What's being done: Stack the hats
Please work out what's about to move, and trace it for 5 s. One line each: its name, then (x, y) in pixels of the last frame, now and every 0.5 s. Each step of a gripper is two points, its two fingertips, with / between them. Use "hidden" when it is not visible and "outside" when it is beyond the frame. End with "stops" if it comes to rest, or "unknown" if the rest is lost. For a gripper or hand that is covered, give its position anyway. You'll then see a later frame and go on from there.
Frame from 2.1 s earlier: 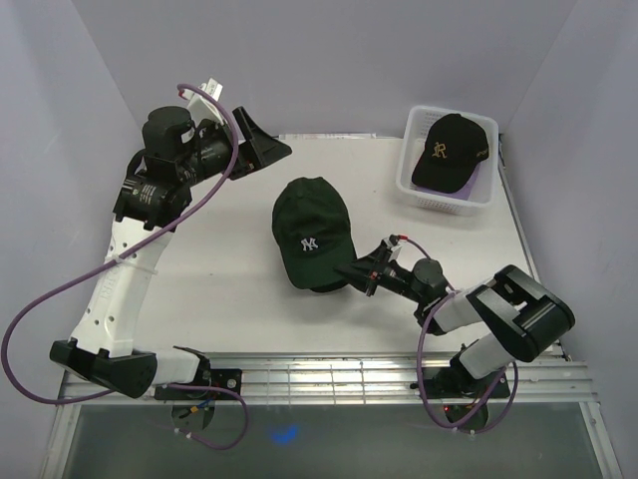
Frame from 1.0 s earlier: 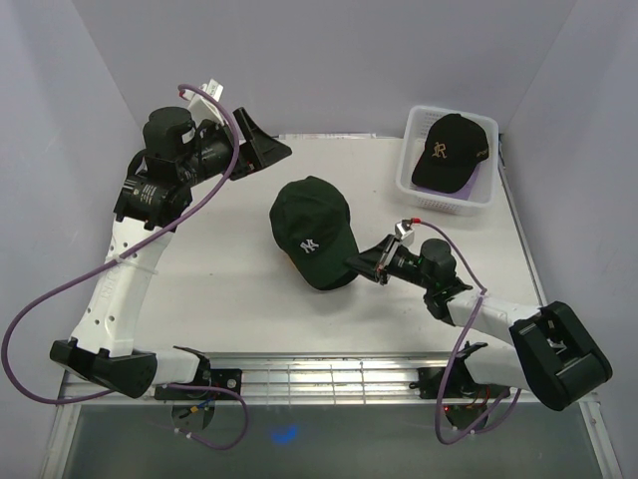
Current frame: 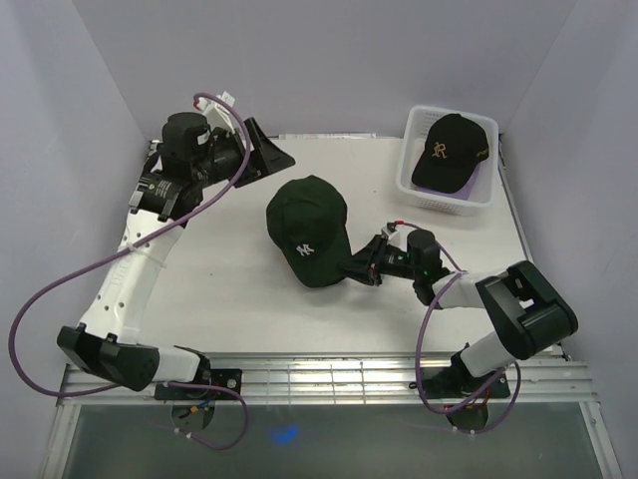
robot's left gripper: (270, 169)/(293, 160) (270, 182)/(294, 173) (274, 172)/(297, 164) (279, 170)/(301, 163) (281, 170)/(302, 164) (282, 171)/(304, 165) stops
robot's right gripper: (337, 265)/(338, 270) (347, 264)/(356, 279) (399, 206)/(407, 224) (462, 124)/(470, 142) (464, 154)/(473, 167) (465, 167)/(475, 178) (461, 168)/(470, 178) (455, 172)/(466, 181) (453, 170)/(457, 174) (447, 151)/(450, 155) (445, 165)/(452, 172)

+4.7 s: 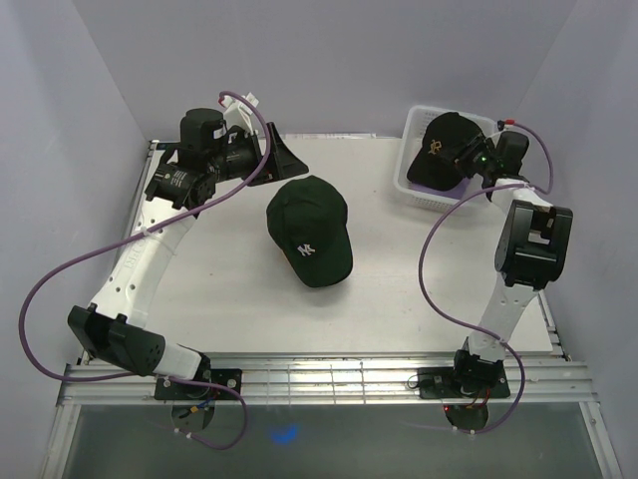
black cap with gold R: (445, 152) (446, 152) (446, 152) (444, 148) (441, 143) (440, 140) (441, 140) (447, 125) (464, 68) (425, 75) (335, 139)
robot's left gripper: (285, 173)/(307, 168) (285, 173)/(307, 168) (286, 173)/(308, 168) (286, 173)/(308, 168) (287, 174)/(309, 169) (287, 174)/(309, 169) (286, 173)/(309, 168) (285, 173)/(308, 168) (284, 169)/(307, 163) (282, 144)/(303, 137) (276, 134)/(297, 126)
robot's right gripper: (439, 153)/(443, 159) (450, 170)/(457, 177) (449, 174)/(460, 185) (444, 173)/(453, 182) (441, 163)/(445, 170) (429, 155)/(432, 163) (414, 167)/(415, 169) (418, 153)/(418, 153) (434, 103)/(434, 103) (394, 120)/(394, 120) (321, 188)/(321, 188)

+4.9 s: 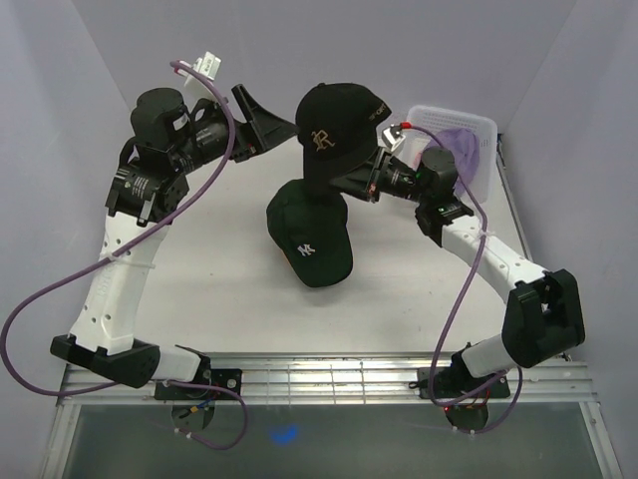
black cap with gold R: (339, 134) (311, 175) (304, 198) (303, 216) (296, 206) (296, 195) (302, 209) (306, 223) (311, 229) stops
robot's left gripper: (276, 135)/(297, 127) (273, 137)/(295, 129) (272, 137)/(294, 128) (271, 137)/(294, 128) (271, 138)/(294, 130) (271, 139)/(295, 130) (273, 142)/(296, 134) (278, 163)/(301, 154) (276, 186)/(300, 179) (275, 198)/(299, 191) (275, 200)/(300, 193)
robot's right gripper: (328, 182)/(329, 182) (309, 214)/(309, 215) (310, 240)/(310, 240) (313, 255)/(313, 255) (306, 244)/(305, 245) (301, 221)/(301, 221) (312, 249)/(312, 250) (318, 264)/(318, 265) (322, 269)/(322, 269) (326, 274)/(326, 274) (332, 277)/(335, 285)

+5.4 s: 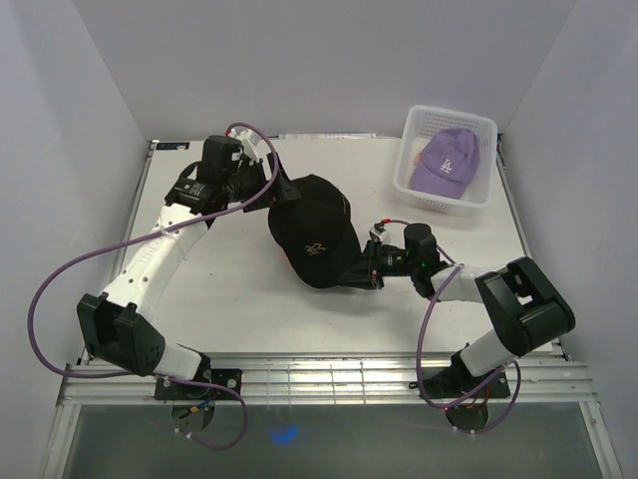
purple LA cap: (446, 164) (446, 164) (446, 164) (446, 164) (446, 164) (446, 164) (446, 164) (446, 163) (460, 128) (461, 99) (435, 93)
robot's left gripper: (275, 202)/(299, 195) (274, 202)/(298, 195) (272, 202)/(297, 195) (270, 185)/(295, 177) (272, 164)/(297, 158) (280, 166)/(304, 161) (287, 169)/(311, 166) (289, 171)/(313, 168) (290, 172)/(314, 169) (289, 176)/(313, 173) (286, 170)/(311, 166)
robot's right gripper: (337, 278)/(338, 280) (341, 276)/(342, 279) (342, 267)/(345, 272) (345, 251)/(356, 262) (420, 130)/(430, 143) (455, 137)/(465, 150) (462, 132)/(474, 141) (460, 149)/(461, 150) (473, 121)/(473, 121) (480, 76)/(480, 76) (461, 56)/(461, 56)

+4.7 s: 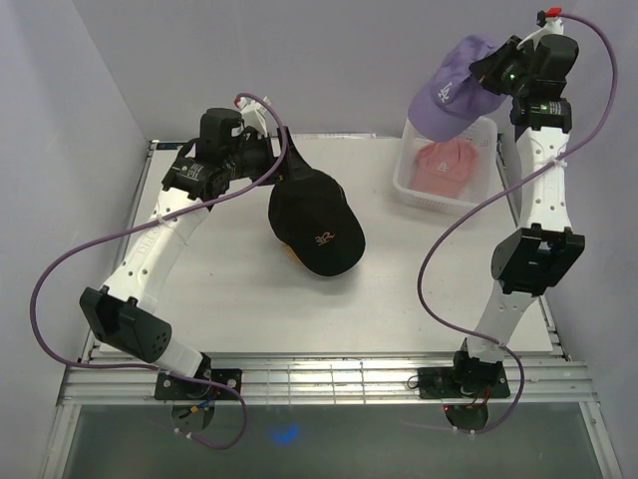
purple LA cap: (457, 90) (416, 96) (344, 153) (312, 196) (311, 207) (310, 216) stops
robot's left gripper: (288, 175)/(313, 172) (282, 151)/(306, 144) (275, 119)/(299, 111) (274, 122)/(298, 113) (278, 136)/(302, 126) (281, 170)/(305, 160) (274, 179)/(298, 171) (267, 188)/(285, 181) (267, 189)/(279, 185) (269, 199)/(273, 198) (268, 201)/(272, 200)
robot's right gripper: (472, 66)/(472, 66) (431, 63)/(431, 63) (354, 123)/(354, 123) (320, 160)/(320, 160) (317, 185)/(317, 185) (315, 199)/(316, 200) (311, 202)/(320, 202) (314, 191)/(328, 189) (350, 239)/(364, 240) (345, 226)/(356, 230) (327, 200)/(336, 205)

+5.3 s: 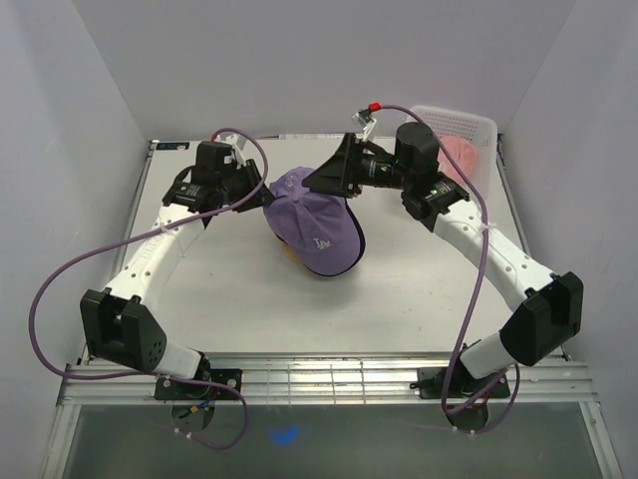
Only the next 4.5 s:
robot's left gripper: (265, 202)/(275, 199) (263, 200)/(276, 196) (253, 199)/(274, 192) (253, 185)/(273, 178) (265, 186)/(276, 182) (269, 188)/(278, 185) stops
robot's right gripper: (301, 182)/(308, 187) (283, 178)/(293, 184) (286, 174)/(297, 181) (291, 160)/(303, 167) (293, 169)/(306, 175) (291, 166)/(304, 171) (301, 171)/(314, 176) (327, 144)/(344, 151) (350, 224)/(364, 228) (332, 247)/(342, 250)

